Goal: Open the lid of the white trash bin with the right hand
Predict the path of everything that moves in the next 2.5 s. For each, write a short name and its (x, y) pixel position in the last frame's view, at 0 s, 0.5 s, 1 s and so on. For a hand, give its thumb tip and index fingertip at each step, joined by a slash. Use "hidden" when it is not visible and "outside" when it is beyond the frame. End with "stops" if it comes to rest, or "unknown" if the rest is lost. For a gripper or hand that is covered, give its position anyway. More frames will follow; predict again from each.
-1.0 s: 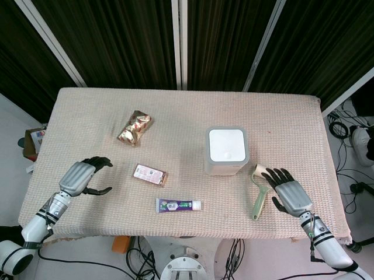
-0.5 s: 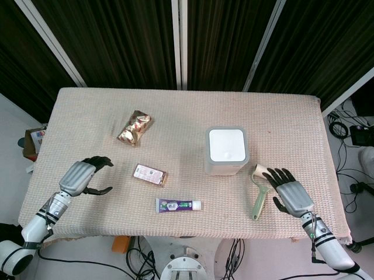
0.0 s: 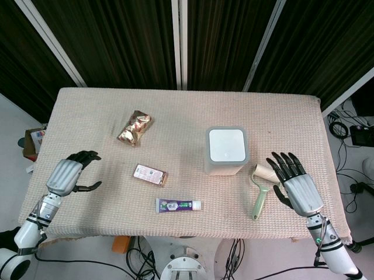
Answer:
left robot hand: (101, 182)/(101, 159) (92, 185)/(91, 163) (91, 186)/(90, 163) (91, 186)/(90, 163) (88, 189)/(85, 164) (79, 197)/(72, 168)
right robot hand: (275, 185)/(266, 158) (244, 174)/(229, 149) (231, 174)/(216, 150) (233, 174)/(219, 150) (253, 180)/(243, 155) (297, 198)/(297, 171)

